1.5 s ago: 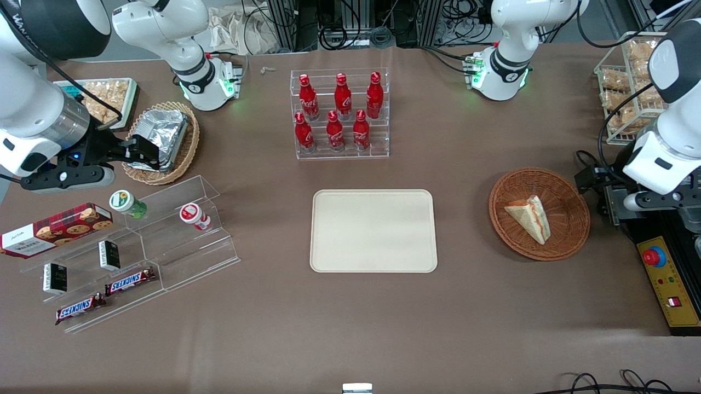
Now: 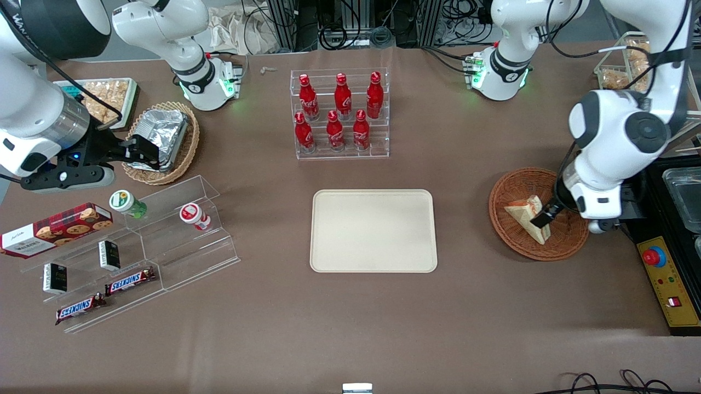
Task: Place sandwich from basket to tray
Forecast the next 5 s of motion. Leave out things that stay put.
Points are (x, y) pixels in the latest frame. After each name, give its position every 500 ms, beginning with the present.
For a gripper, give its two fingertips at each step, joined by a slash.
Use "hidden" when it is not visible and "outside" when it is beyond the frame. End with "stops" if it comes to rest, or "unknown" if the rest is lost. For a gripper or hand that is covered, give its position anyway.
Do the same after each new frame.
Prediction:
triangular sandwich: (529, 218) (529, 218) (529, 218) (530, 218) (539, 220) (568, 197) (515, 204) (463, 210) (425, 217) (420, 224) (416, 232)
gripper: (536, 224)/(554, 201) (524, 219)/(543, 198) (521, 222)/(539, 202) (521, 220)/(531, 209) (532, 216)/(537, 210) (569, 191)/(574, 186) (538, 170)/(546, 167) (455, 179)/(463, 178) (417, 208)/(422, 207) (412, 220)/(417, 220) (408, 224)/(423, 225)

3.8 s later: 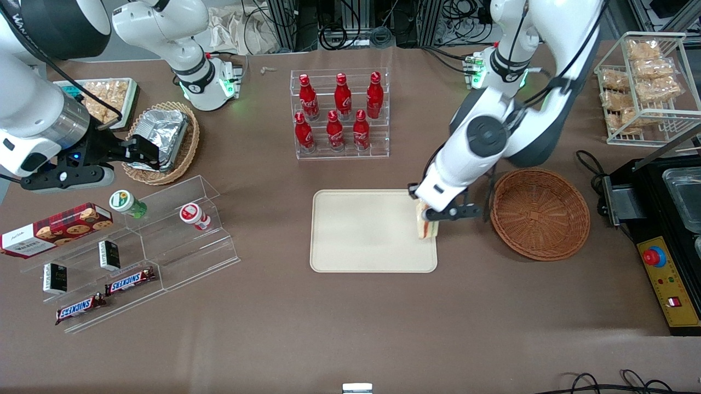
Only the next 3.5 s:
triangular sandwich: (426, 214) (422, 222) (417, 230) (414, 235) stops
gripper: (422, 199)/(429, 198) (411, 218)/(416, 218) (411, 224)/(420, 224) (402, 227)/(430, 226) (401, 234)/(431, 232) (408, 241)/(440, 235) (429, 241)/(463, 233) (459, 224)/(497, 218)

